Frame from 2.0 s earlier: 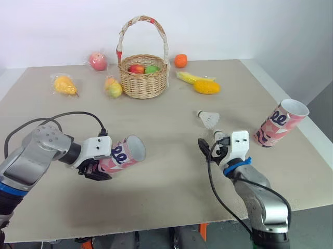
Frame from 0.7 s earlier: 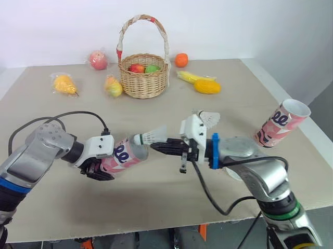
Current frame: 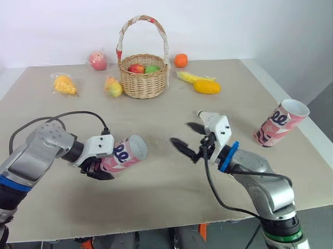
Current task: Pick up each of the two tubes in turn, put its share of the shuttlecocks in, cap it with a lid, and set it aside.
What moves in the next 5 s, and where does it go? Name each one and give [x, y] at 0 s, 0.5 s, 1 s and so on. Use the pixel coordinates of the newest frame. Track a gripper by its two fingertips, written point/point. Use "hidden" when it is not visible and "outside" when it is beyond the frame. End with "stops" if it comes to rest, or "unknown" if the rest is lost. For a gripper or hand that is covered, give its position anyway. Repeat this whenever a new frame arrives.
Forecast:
pink patterned tube: [122, 155] [123, 154] [123, 154] [122, 154] [123, 153] [124, 153] [127, 151] [147, 143] [158, 139] [159, 139] [163, 139]
white shuttlecock: [209, 119] [207, 118] [198, 119] [165, 130] [146, 141] [134, 147] [136, 145] [150, 134] [158, 129] [159, 129] [163, 129]
round white plastic lid: hidden hidden hidden [239, 168] [239, 168] [239, 168] [239, 168] [239, 168] [239, 168] [234, 163] [195, 127]
left gripper: [110, 157]/[115, 178] [110, 157]/[115, 178] [110, 157]/[116, 178] [110, 157]/[116, 178] [111, 156]/[116, 177] [111, 156]/[117, 177] [116, 154]/[123, 174] [142, 147]/[153, 163] [158, 142]/[172, 155] [158, 142]/[173, 155] [162, 142]/[177, 155]
right gripper: [170, 139]/[186, 123] [187, 129]/[196, 121] [193, 124]/[197, 122] [163, 136]/[166, 133] [152, 137]/[153, 133] [142, 139]/[143, 135] [144, 144]/[144, 140] [198, 157]/[201, 143] [231, 167]/[236, 148] [229, 159]/[231, 150] [189, 117]/[190, 114]

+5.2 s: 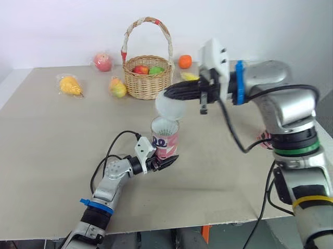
round white plastic lid: [171, 105] [165, 121] [163, 124] [165, 124] [167, 124] [168, 123] [171, 122] [171, 122] [170, 121] [166, 123] [167, 124]
right gripper: [164, 94]/[165, 90] [158, 113]/[159, 109] [156, 118]/[157, 113] [158, 117]/[159, 113] [160, 117]/[160, 113] [162, 117]/[162, 113] [164, 116]/[165, 112] [164, 115]/[164, 111] [164, 113]/[164, 110] [158, 116]/[159, 112] [160, 117]/[160, 113]

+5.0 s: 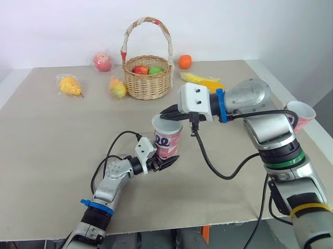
right gripper: [160, 117]/[160, 113] [162, 118]/[162, 114] [160, 118]/[160, 114] [159, 118]/[158, 114] [157, 120]/[157, 115] [156, 122]/[155, 102] [158, 123]/[156, 93] [160, 121]/[156, 92] [160, 120]/[156, 90] [162, 117]/[159, 98] [165, 117]/[164, 114]

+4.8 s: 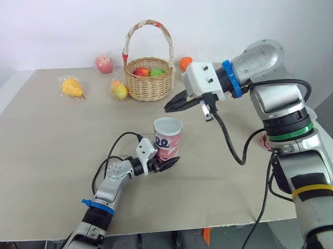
pink patterned tube: [168, 140] [168, 140] [168, 140] [167, 141] [166, 142] [167, 143] [168, 147] [161, 146] [178, 143] [218, 130] [252, 119]
round white plastic lid: [168, 126] [169, 126] [169, 127] [168, 129] [166, 130] [168, 130] [168, 134] [162, 132] [181, 129] [226, 116] [264, 104]
left gripper: [165, 144]/[180, 157] [166, 144]/[180, 157] [166, 144]/[180, 157] [165, 145]/[179, 158] [164, 146]/[178, 159] [166, 147]/[180, 161] [164, 149]/[178, 167] [144, 153]/[151, 174] [144, 141]/[152, 163] [154, 130]/[165, 150] [156, 126]/[170, 144]
right gripper: [165, 112]/[164, 108] [166, 126]/[164, 122] [165, 132]/[164, 129] [165, 134]/[163, 131] [164, 135]/[162, 132] [164, 136]/[162, 132] [189, 123]/[187, 97] [169, 168]/[175, 147] [168, 159]/[180, 143] [200, 140]/[216, 132] [231, 132]/[250, 131]

